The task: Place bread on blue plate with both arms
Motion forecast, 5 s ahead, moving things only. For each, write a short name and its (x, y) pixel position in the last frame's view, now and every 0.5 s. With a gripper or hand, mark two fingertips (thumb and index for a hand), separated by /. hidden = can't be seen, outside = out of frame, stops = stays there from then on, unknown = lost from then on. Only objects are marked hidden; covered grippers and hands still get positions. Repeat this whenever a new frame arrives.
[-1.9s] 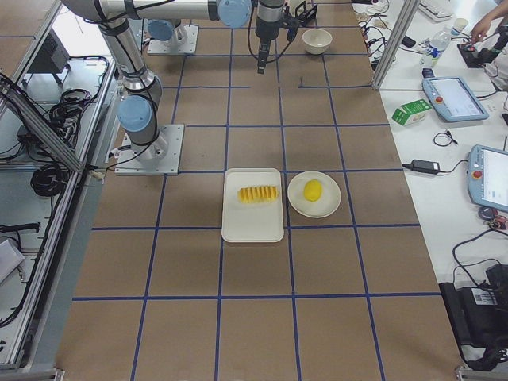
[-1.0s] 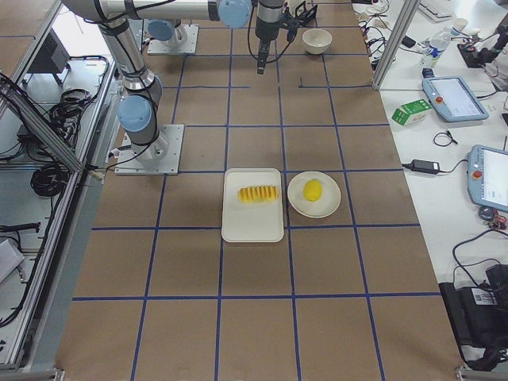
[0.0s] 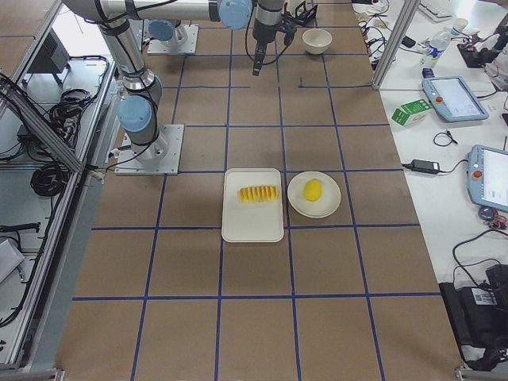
robot's right gripper: (259, 60)/(256, 75) (260, 61)/(257, 76) (263, 72)/(258, 87) (268, 100)/(262, 118) (267, 132)/(264, 151) (258, 158)/(256, 178) (257, 177)/(257, 198) (257, 180)/(258, 200) (256, 182)/(257, 203) (256, 186)/(257, 202) (256, 194)/(256, 197)

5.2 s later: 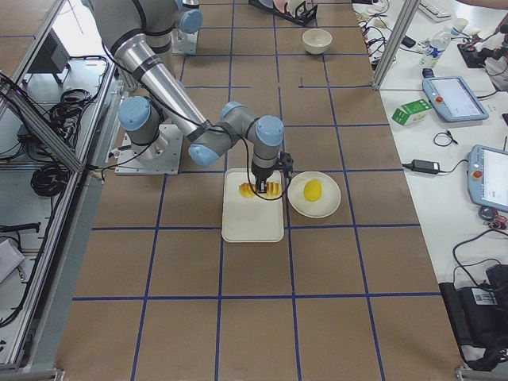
yellow ridged bread: (260, 190) (271, 155) (278, 129) (281, 109) (281, 96) (280, 83) (279, 77) (278, 70) (281, 69) (284, 70) (285, 73)
blue plate: hidden hidden hidden hidden hidden hidden hidden (290, 71) (285, 79) (280, 86) (280, 86)
human hand: outside outside outside (465, 28)/(459, 25) (468, 32)/(462, 29) (472, 36)/(465, 33) (472, 37)/(466, 35) stops
robot's left gripper: outside outside outside outside outside outside (276, 27)/(276, 27) (272, 57)/(272, 57) (267, 71)/(267, 71) (269, 57)/(278, 60) (270, 20)/(283, 27)
robot's right gripper: (260, 186)/(260, 188) (270, 155)/(270, 157) (278, 128)/(278, 130) (279, 108)/(279, 110) (280, 95)/(280, 97) (279, 83)/(279, 85) (277, 75)/(277, 76) (276, 70)/(276, 72) (277, 66)/(277, 67) (282, 70)/(282, 72) (284, 73)/(284, 74)

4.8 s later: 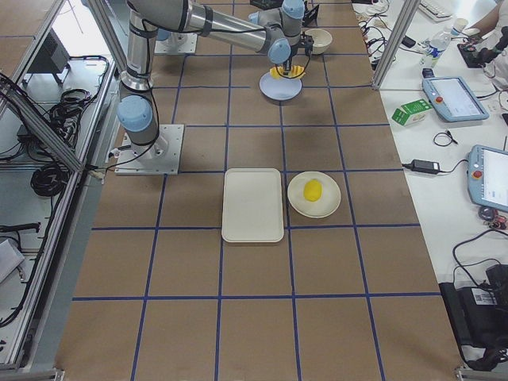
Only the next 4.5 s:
yellow ridged bread: (287, 72) (282, 74) (279, 76) (276, 79) stops
human hand: (473, 39)/(467, 37) (473, 39)/(467, 37) (473, 39)/(466, 37) (473, 38)/(466, 36) (472, 38)/(466, 36) (469, 34)/(463, 31) (466, 29)/(459, 26) (467, 30)/(460, 27) (468, 33)/(462, 29) (469, 34)/(463, 31)
robot's left gripper: (270, 32)/(284, 38) (271, 12)/(279, 20) (276, 5)/(276, 13) outside/(275, 5) outside/(271, 2) outside/(272, 2) outside/(273, 2) stops
robot's right gripper: (285, 72)/(285, 74) (280, 75)/(280, 77) (274, 79)/(274, 82) (273, 74)/(273, 86) (277, 69)/(277, 83) (279, 67)/(277, 82) (282, 55)/(281, 70) (274, 53)/(273, 68) stops

